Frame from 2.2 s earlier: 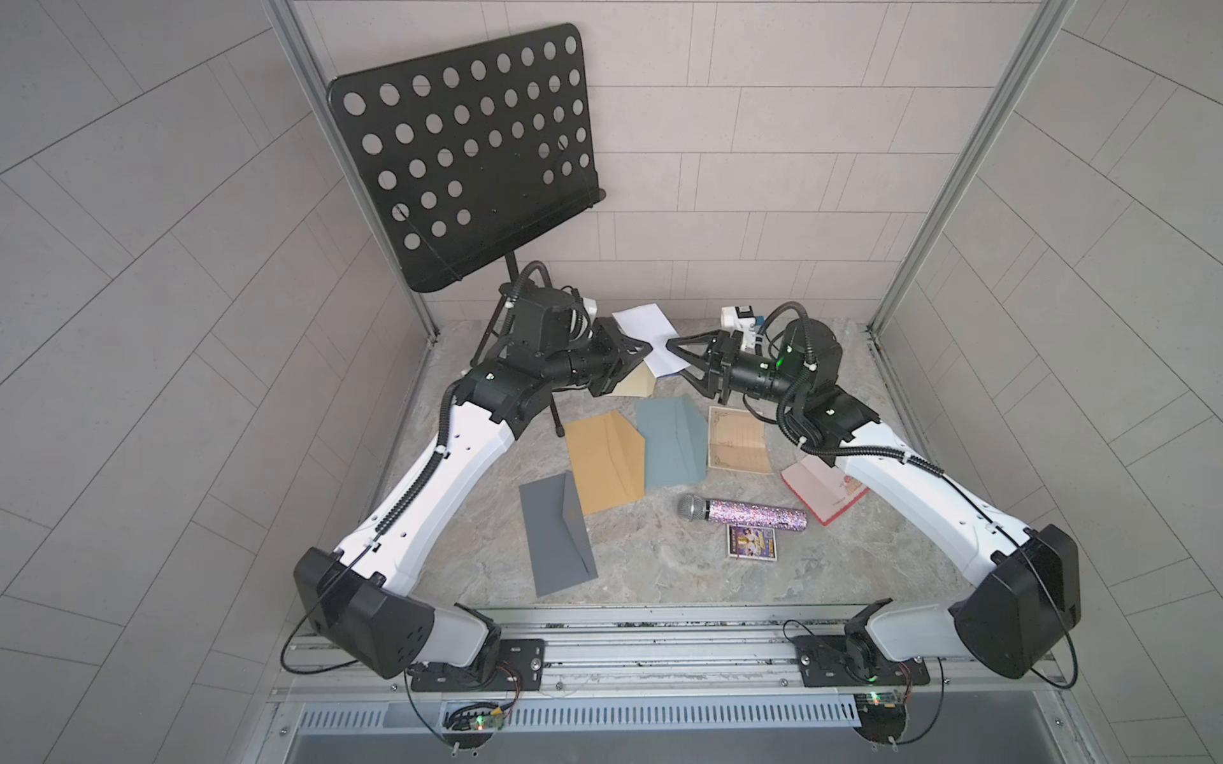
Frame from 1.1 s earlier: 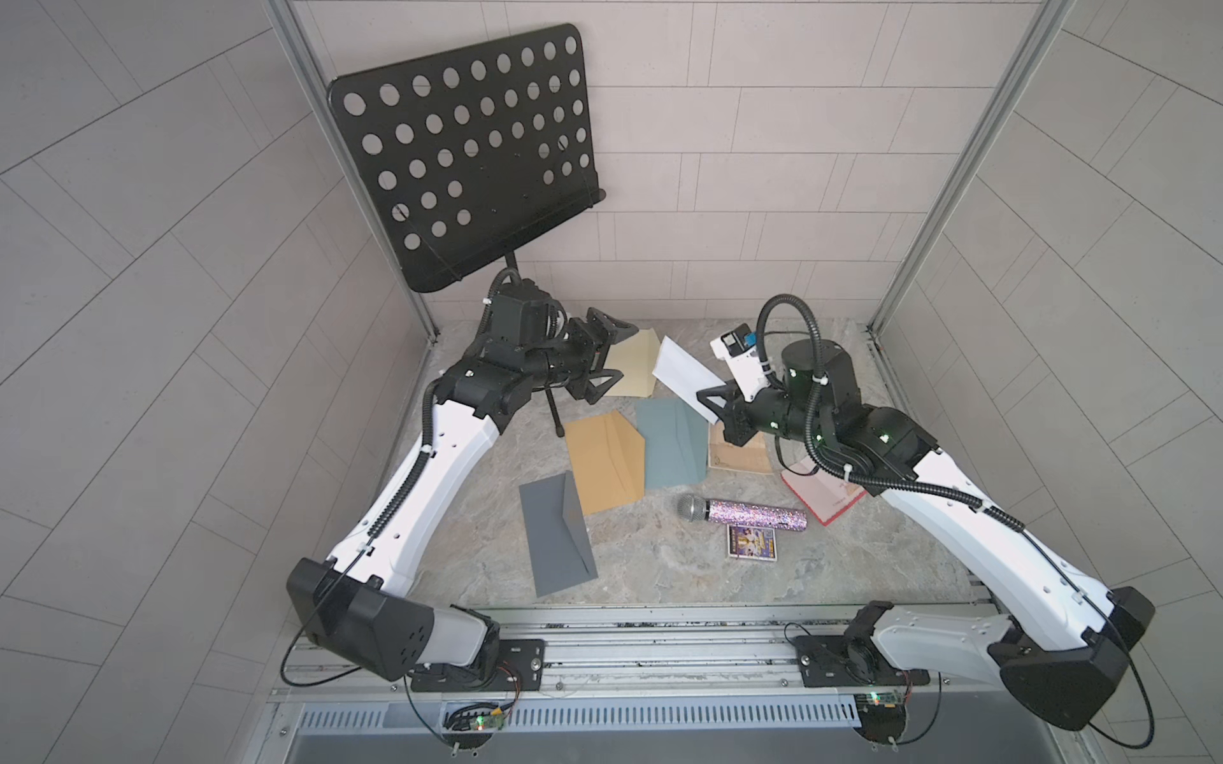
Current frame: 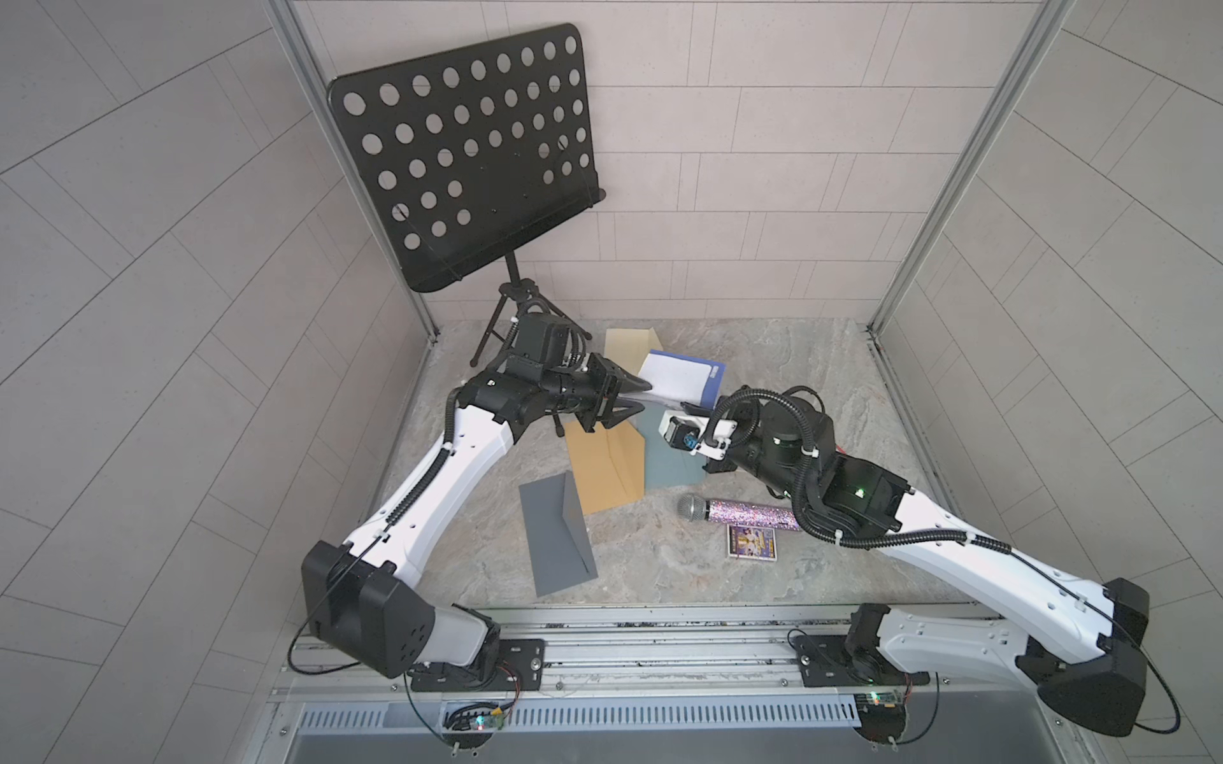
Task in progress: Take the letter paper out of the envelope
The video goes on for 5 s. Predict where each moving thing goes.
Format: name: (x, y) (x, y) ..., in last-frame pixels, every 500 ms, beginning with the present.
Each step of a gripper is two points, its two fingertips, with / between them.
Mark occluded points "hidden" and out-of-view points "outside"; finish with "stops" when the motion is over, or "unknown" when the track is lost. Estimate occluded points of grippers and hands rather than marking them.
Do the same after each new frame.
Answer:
blue-bordered letter paper: (676, 382) (665, 378) (655, 371) (650, 355) (657, 353) (666, 353) (688, 358) (742, 366) (781, 375) (797, 386) (811, 396)
left gripper: (652, 386)/(644, 407) (644, 372)/(641, 383) (637, 357)/(637, 361) (633, 336)/(632, 340) (639, 335)/(637, 339) (647, 337)/(646, 341) (645, 351)/(638, 361) (635, 385)/(613, 409) (626, 407)/(596, 439) (620, 412)/(590, 442) (616, 414)/(586, 443)
right gripper: (682, 403)/(686, 409) (680, 398)/(685, 403) (679, 387)/(685, 393) (682, 353)/(689, 362) (675, 340)/(679, 347) (673, 344)/(675, 349) (693, 350)/(696, 354) (744, 351)/(748, 356) (782, 356)/(788, 362) (802, 367)/(808, 374) (819, 378)/(825, 385)

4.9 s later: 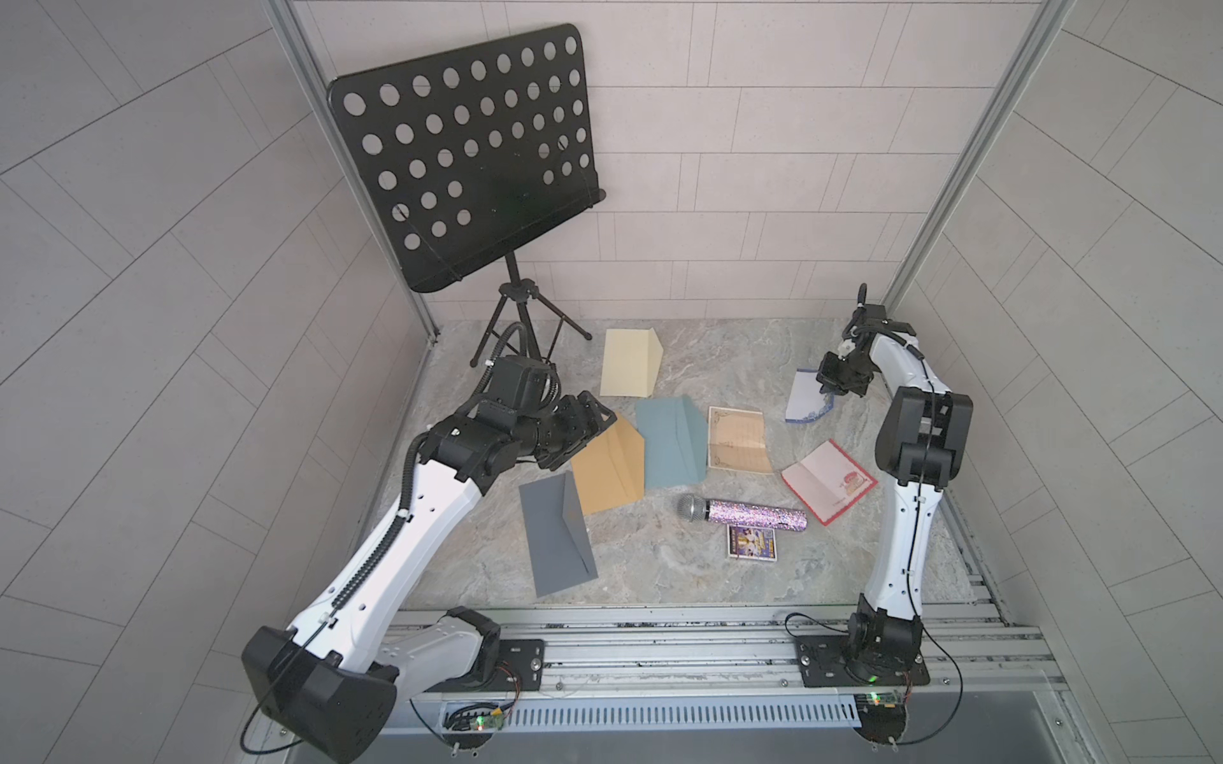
dark grey envelope: (558, 533) (558, 533) (558, 533) (558, 533) (558, 533) (558, 533) (558, 533) (563, 528) (577, 499) (595, 479) (599, 476)
white folded letter paper: hidden hidden hidden hidden hidden hidden hidden (566, 524) (578, 493) (595, 475) (599, 472)
left gripper: (615, 416)/(585, 445) (619, 409)/(589, 437) (621, 409)/(591, 437) (619, 413)/(588, 441) (597, 433)/(564, 462) (578, 468)/(540, 499) (580, 491)/(555, 515) (575, 484)/(566, 494) (568, 453)/(562, 459) (571, 438)/(565, 446) (573, 435)/(567, 442)
right gripper: (818, 376)/(824, 384) (822, 383)/(828, 391) (824, 386)/(836, 396) (823, 377)/(844, 390) (772, 372)/(784, 383) (709, 419)/(722, 438) (701, 471)/(722, 496) (694, 479)/(717, 507) (658, 498)/(687, 530) (622, 495)/(654, 528) (615, 483)/(645, 514)

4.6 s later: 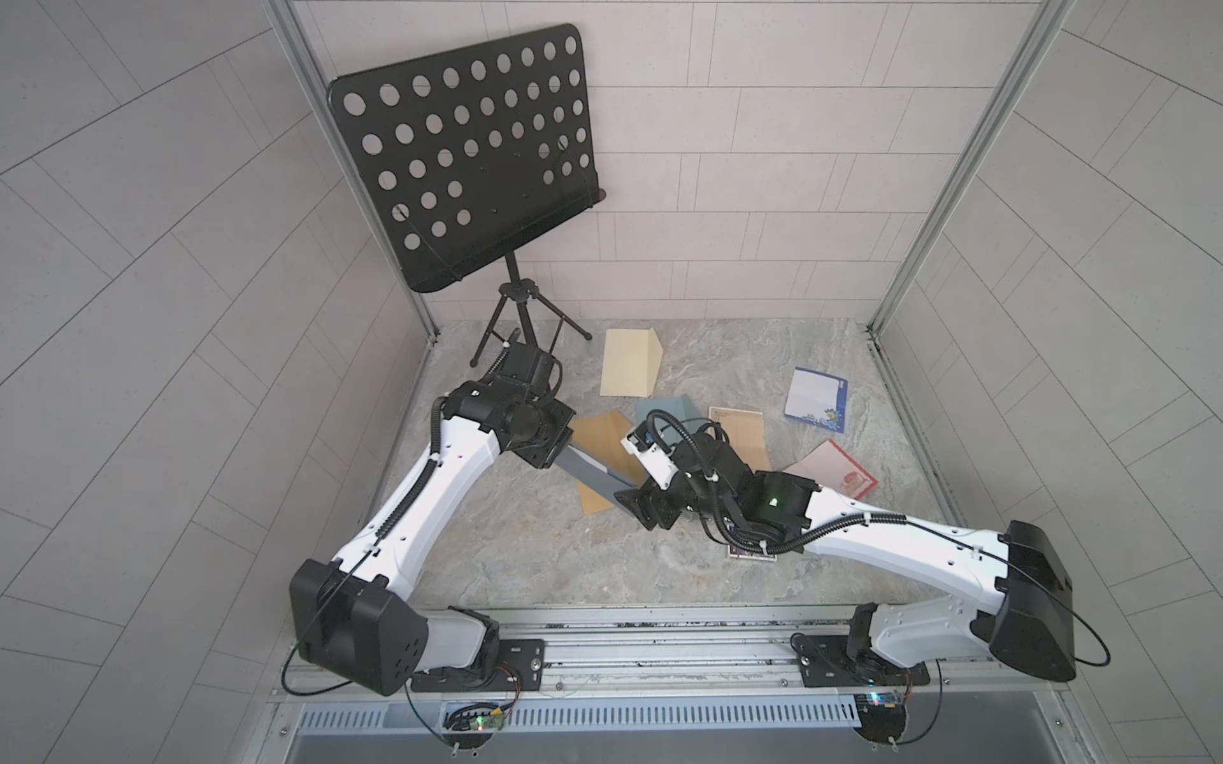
dark grey envelope: (598, 476) (599, 477) (600, 477) (601, 473) (611, 455) (634, 418) (645, 410) (647, 405) (644, 408) (644, 413) (643, 422)
white folded letter paper: (598, 472) (599, 472) (600, 471) (601, 469) (609, 457) (633, 422) (642, 416) (645, 413) (644, 413) (644, 416) (643, 426)
left gripper: (571, 435)/(566, 443) (573, 434)/(568, 442) (575, 433)/(569, 441) (579, 425)/(568, 442) (595, 398)/(568, 449) (606, 399)/(592, 424) (632, 399)/(620, 431) (641, 398)/(630, 429) (642, 404)/(635, 418) (641, 408)/(635, 418) (635, 418)/(630, 425)
right gripper: (615, 495)/(648, 527) (615, 480)/(645, 510) (616, 468)/(642, 496) (620, 467)/(640, 489) (633, 458)/(642, 467) (655, 426)/(661, 434) (665, 436)/(671, 443) (671, 455)/(676, 460) (671, 455)/(676, 461) (669, 458)/(675, 464) (667, 466)/(673, 471)

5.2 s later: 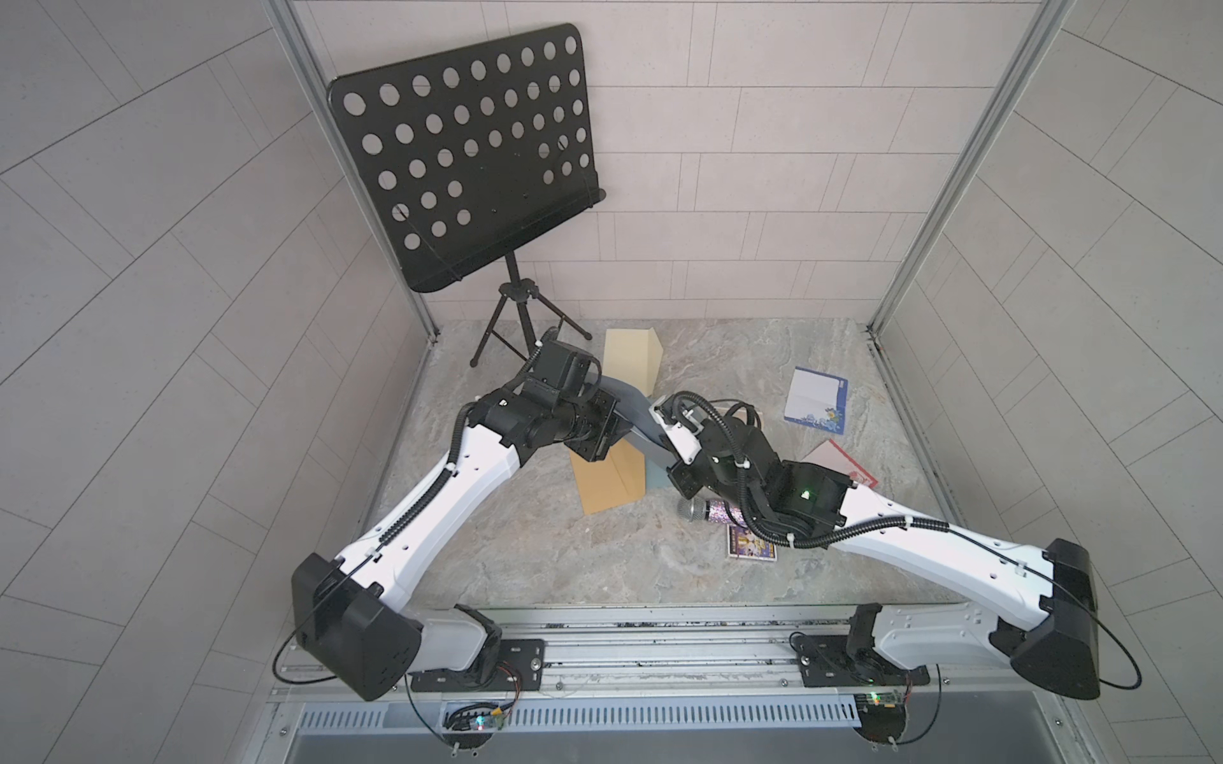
right gripper: (667, 468)/(673, 474) (669, 476)/(675, 482) (662, 479)/(667, 485) (663, 479)/(669, 485) (664, 478)/(670, 484) (665, 476)/(671, 482) (665, 464)/(671, 470) (665, 453)/(671, 458) (665, 443)/(671, 449) stops

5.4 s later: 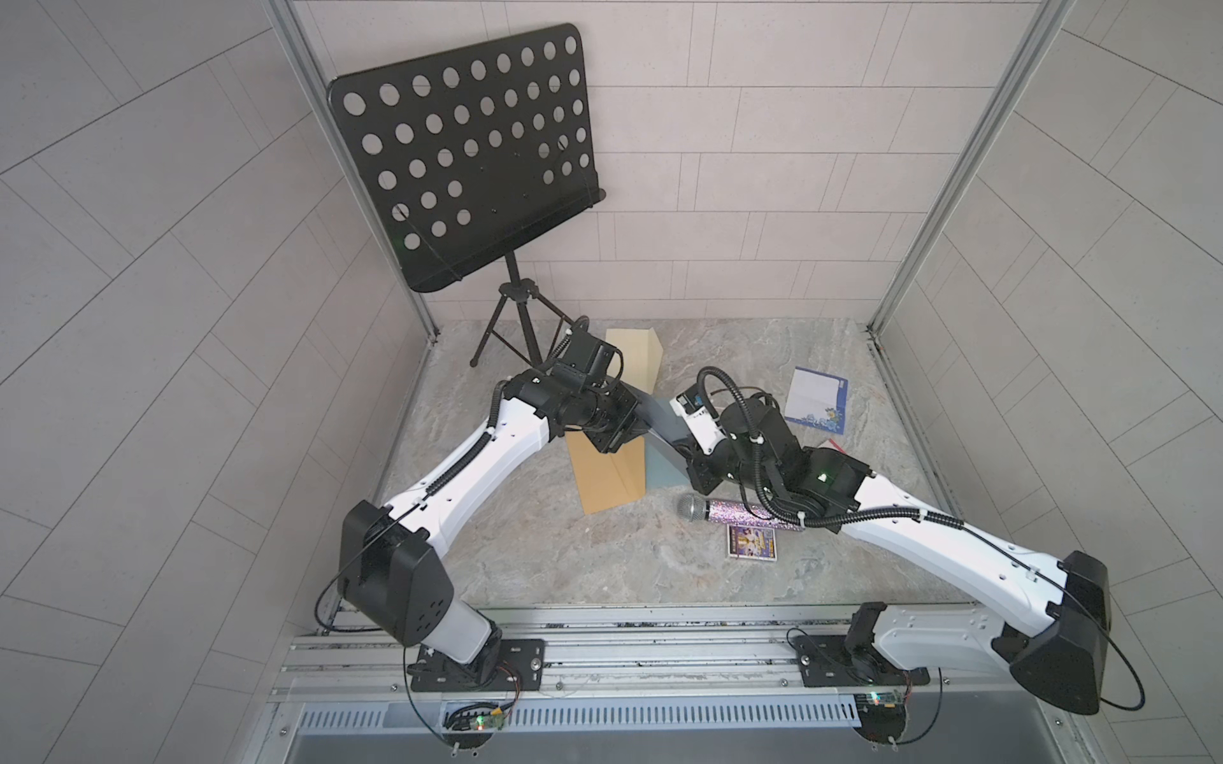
dark grey envelope: (659, 426) (656, 442) stops
left gripper: (648, 403)/(650, 426) (645, 431)/(642, 441) (644, 435)/(642, 442) (643, 436)/(641, 442) (643, 438)/(641, 444) (644, 439)/(642, 445) (642, 441)/(640, 447) (641, 441)/(639, 447) (642, 438)/(641, 445) stops
right gripper: (671, 441)/(676, 447) (674, 449)/(680, 455) (675, 479)/(680, 485) (680, 483)/(685, 489) (677, 491)/(683, 496) (673, 499)/(678, 505) (671, 499)/(676, 504) (668, 470)/(674, 476) stops

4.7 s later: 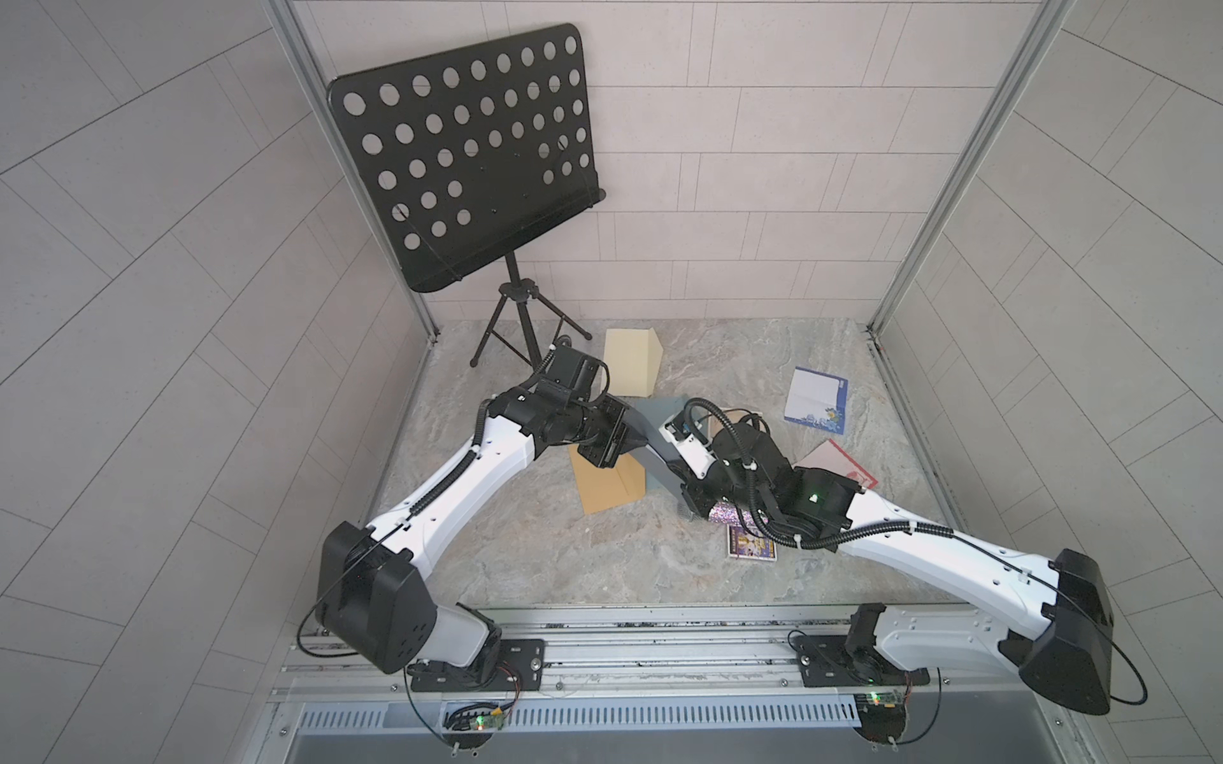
dark grey envelope: (657, 447) (657, 445) (659, 445) (660, 445) (665, 445) (667, 440) (595, 492) (543, 518) stops
white folded letter paper: (654, 451) (654, 449) (655, 449) (657, 449) (655, 437) (655, 362) (628, 319) (606, 318) (590, 324) (597, 315) (625, 315)
left gripper: (648, 437)/(644, 445) (649, 433)/(644, 451) (651, 432)/(649, 451) (653, 435)/(650, 447) (657, 422)/(655, 428) (652, 360)/(650, 366) (622, 325)/(620, 331) (602, 325)/(600, 331) (586, 332)/(584, 338) (592, 322)/(590, 328) (619, 321)/(617, 327)
right gripper: (667, 462)/(673, 468) (669, 461)/(674, 466) (669, 460)/(675, 466) (670, 458)/(676, 464) (676, 453)/(682, 458) (683, 448)/(689, 453) (616, 492)/(620, 498) (571, 507)/(576, 514) (582, 480)/(589, 490) (646, 407)/(655, 420) (707, 317)/(722, 336)

